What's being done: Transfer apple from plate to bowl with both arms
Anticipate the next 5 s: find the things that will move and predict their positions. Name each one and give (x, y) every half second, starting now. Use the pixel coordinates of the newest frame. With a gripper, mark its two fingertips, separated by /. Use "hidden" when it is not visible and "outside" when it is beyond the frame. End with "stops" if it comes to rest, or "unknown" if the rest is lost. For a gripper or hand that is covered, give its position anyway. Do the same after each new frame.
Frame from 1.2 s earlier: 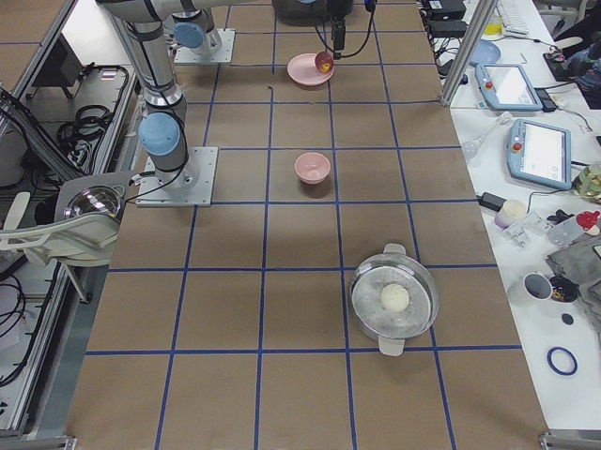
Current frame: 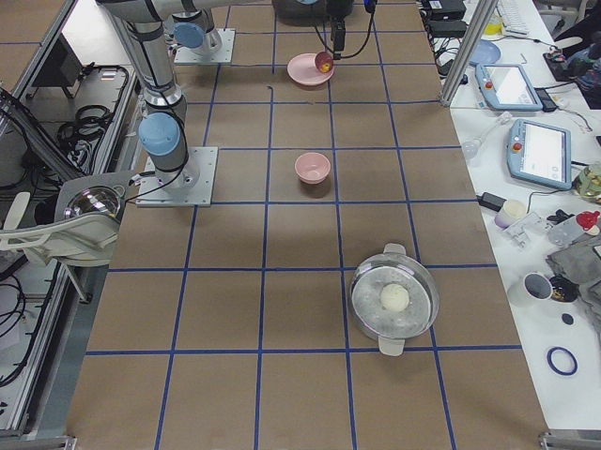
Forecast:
pink bowl: (313, 168) (313, 168) (313, 168) (313, 168) (313, 168) (313, 168) (313, 168) (313, 168) (314, 165) (322, 146) (324, 132)
right gripper: (337, 59)/(337, 53) (337, 60)/(337, 54) (337, 60)/(337, 54) (339, 75)/(340, 68) (343, 96)/(344, 89) (341, 124)/(343, 116) (331, 163)/(333, 156) (323, 181)/(326, 175) (320, 182)/(323, 177) (327, 162)/(329, 157) (331, 145)/(332, 140)

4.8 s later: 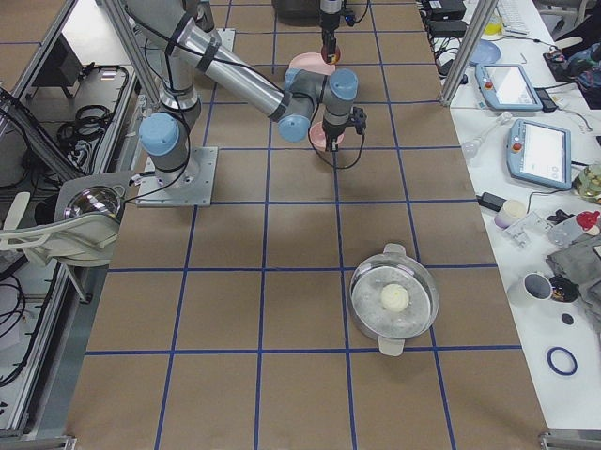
red apple: (332, 54) hidden hidden hidden (318, 90) (317, 98) (315, 106) (314, 113) stops
pink bowl: (326, 136) (321, 127) (317, 118) stops
left gripper: (331, 61)/(329, 53) (326, 65)/(325, 57) (322, 70)/(321, 61) (319, 79)/(319, 71) (316, 91)/(316, 83) (315, 103)/(315, 94) (314, 109)/(314, 101) (314, 114)/(314, 106) (322, 97)/(321, 83) outside outside
right gripper: (332, 151)/(332, 146) (330, 138)/(331, 133) (328, 126)/(329, 120) (328, 103)/(329, 96) (328, 75)/(329, 68) (328, 65)/(329, 58) stops

